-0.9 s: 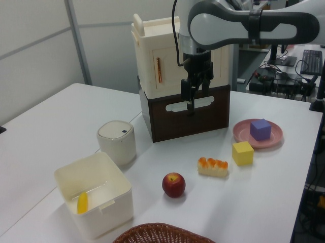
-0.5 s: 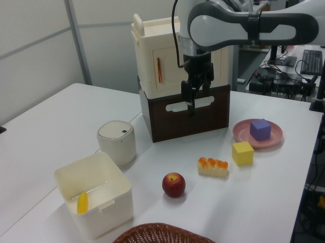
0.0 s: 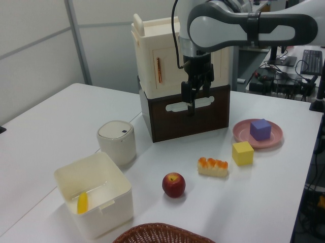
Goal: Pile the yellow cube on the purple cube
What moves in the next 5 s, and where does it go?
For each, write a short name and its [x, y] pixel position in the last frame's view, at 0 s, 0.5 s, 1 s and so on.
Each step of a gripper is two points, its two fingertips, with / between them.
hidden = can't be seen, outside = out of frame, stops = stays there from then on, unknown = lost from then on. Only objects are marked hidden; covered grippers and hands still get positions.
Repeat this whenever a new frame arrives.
yellow cube: [243, 153] [243, 153] [243, 153] [243, 153] [243, 153] [243, 153] [242, 153] [239, 148] [244, 133] [254, 119] [262, 115]
gripper: [206, 97]/[192, 110] [207, 96]/[196, 110] [218, 90]/[211, 103] [239, 98]/[237, 109] [249, 120]/[252, 131] [249, 134]/[253, 145] [247, 141]/[251, 153] [247, 146]/[249, 153] [249, 131]/[250, 139] [264, 112]/[264, 119] [272, 110]/[272, 117]

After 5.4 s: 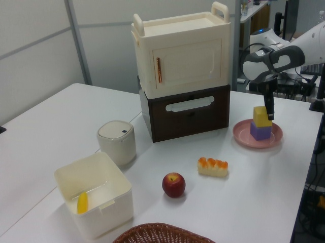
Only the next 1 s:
gripper: [270, 108]/[271, 119] [263, 91]/[263, 103] [225, 100]/[217, 113]

